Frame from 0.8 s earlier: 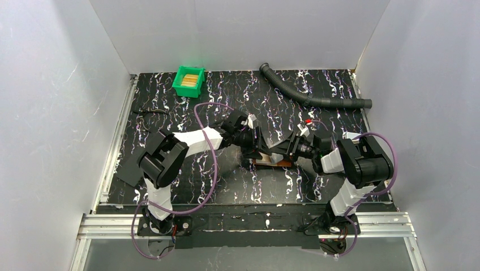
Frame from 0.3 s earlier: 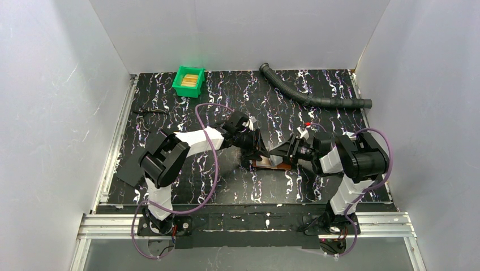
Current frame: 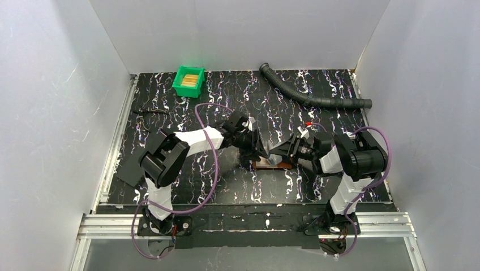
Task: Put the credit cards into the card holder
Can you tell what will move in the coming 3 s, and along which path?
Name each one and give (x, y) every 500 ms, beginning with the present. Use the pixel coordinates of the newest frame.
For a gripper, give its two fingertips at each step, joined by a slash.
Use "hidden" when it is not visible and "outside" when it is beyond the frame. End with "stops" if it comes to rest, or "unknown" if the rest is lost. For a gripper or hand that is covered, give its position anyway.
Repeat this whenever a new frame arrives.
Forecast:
robot's left gripper: (261, 160)/(268, 157) (259, 161)/(265, 159) (256, 162)/(264, 160) (257, 161)/(267, 160) (257, 160)/(269, 161) (267, 158)/(280, 161) (270, 162)/(282, 165)
robot's right gripper: (270, 151)/(273, 155) (271, 150)/(273, 154) (273, 149)/(281, 154) (281, 150)/(293, 153) (288, 153)/(302, 156) (294, 150)/(308, 154) (291, 147)/(296, 149)

